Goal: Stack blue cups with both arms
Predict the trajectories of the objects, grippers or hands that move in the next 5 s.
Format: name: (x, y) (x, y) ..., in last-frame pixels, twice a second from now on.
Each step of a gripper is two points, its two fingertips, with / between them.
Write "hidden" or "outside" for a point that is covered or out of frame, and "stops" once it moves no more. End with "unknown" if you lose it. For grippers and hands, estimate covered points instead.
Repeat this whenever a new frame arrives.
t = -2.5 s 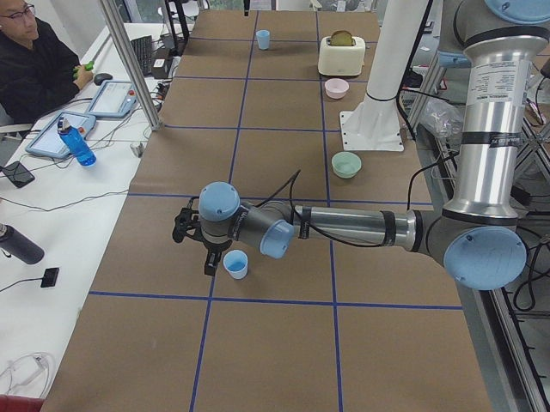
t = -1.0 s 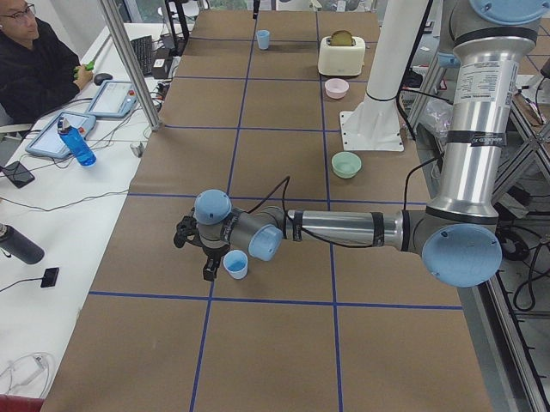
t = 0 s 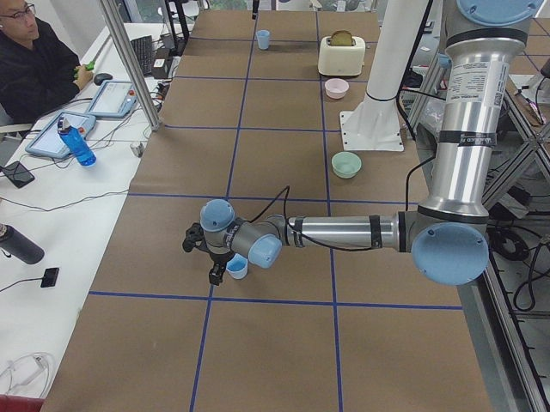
light blue cup: (236, 265) (236, 265) (236, 265) (235, 257) (230, 225) (226, 193) (234, 141) (241, 128) (243, 126) (244, 125) (249, 123)
light blue cup: (263, 39) (263, 39) (263, 39) (263, 39) (263, 39) (263, 39) (263, 39) (263, 39) (263, 39) (259, 38) (251, 35)
robot's left gripper: (219, 281)/(230, 256) (223, 284)/(233, 261) (225, 287)/(235, 263) (229, 277)/(231, 273) (229, 267)/(230, 266) (219, 199)/(219, 198) (229, 146)/(229, 145) (237, 131)/(237, 131) (239, 130)/(239, 129) (241, 130)/(241, 129) (244, 129)/(244, 129)
robot's right gripper: (253, 19)/(253, 13) (253, 19)/(253, 13) (253, 19)/(253, 13) (252, 19)/(253, 13) (252, 19)/(253, 13) (254, 22)/(255, 16) (258, 30)/(258, 23) (265, 34)/(265, 27) (264, 35)/(264, 30) (260, 33)/(260, 33) (248, 27)/(248, 27)

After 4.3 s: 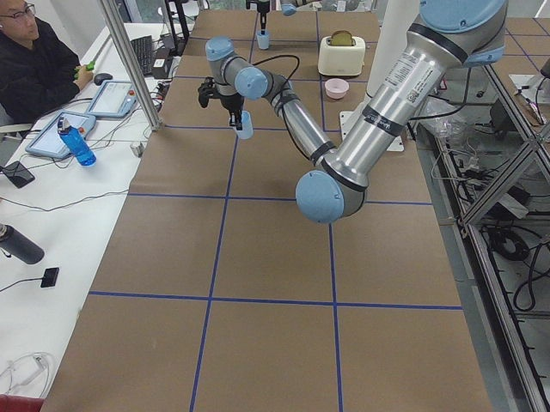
light blue cup: (243, 125) (246, 124) (253, 123) (260, 122) (267, 121) (271, 122) stops
light blue cup: (263, 39) (255, 37) (245, 33) (234, 29) (225, 25) (224, 24) (223, 26) (224, 36) (226, 46) (235, 61) (247, 77)
robot's left gripper: (239, 130)/(239, 129) (242, 129)/(242, 128) (247, 127)/(247, 126) (256, 125)/(256, 125) (266, 126)/(266, 125) (269, 125)/(269, 125) (267, 126)/(268, 117) (248, 132)/(252, 115) (225, 147)/(231, 129) (210, 162)/(217, 142) (202, 177)/(211, 156)
robot's right gripper: (262, 34)/(262, 33) (254, 31)/(254, 31) (240, 24)/(240, 24) (228, 19)/(228, 19) (225, 18)/(225, 18) (224, 18)/(224, 17) (221, 17)/(221, 17) (216, 24)/(217, 24) (224, 38)/(225, 38) (237, 54)/(237, 54) (250, 71)/(250, 71)

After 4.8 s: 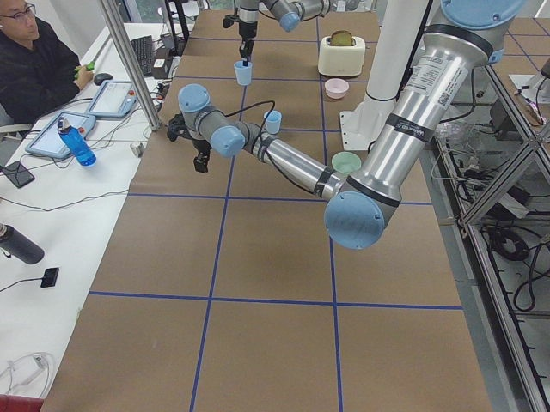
light blue cup: (243, 73) (253, 83) (262, 93) (272, 103) (274, 105) (275, 106) (274, 106) (272, 105) (272, 106) (272, 109) (272, 113)
robot's left gripper: (205, 171)/(213, 150) (199, 190)/(209, 168) (196, 203)/(207, 180) (194, 207)/(205, 184) stops
robot's right gripper: (245, 66)/(245, 66) (257, 79)/(258, 79) (267, 88)/(268, 88) (274, 95)/(274, 95) (278, 100)/(278, 100) (278, 101)/(279, 100) (274, 98)/(274, 97) stops

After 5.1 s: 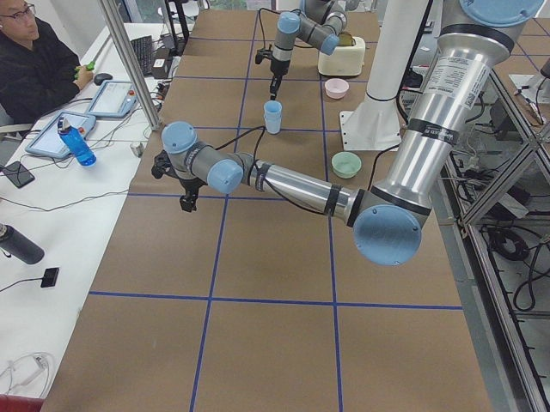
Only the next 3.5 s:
robot's left gripper: (193, 209)/(204, 186) (193, 209)/(204, 186) (193, 210)/(204, 187) (190, 215)/(201, 191) (186, 224)/(197, 199) (178, 240)/(191, 214) (173, 253)/(187, 226) (172, 257)/(187, 230)
robot's right gripper: (272, 100)/(273, 98) (270, 101)/(274, 92) (257, 86)/(260, 76) (245, 60)/(247, 52) (241, 42)/(243, 34) (242, 24)/(243, 15) (245, 8)/(246, 1) (249, 4)/outside

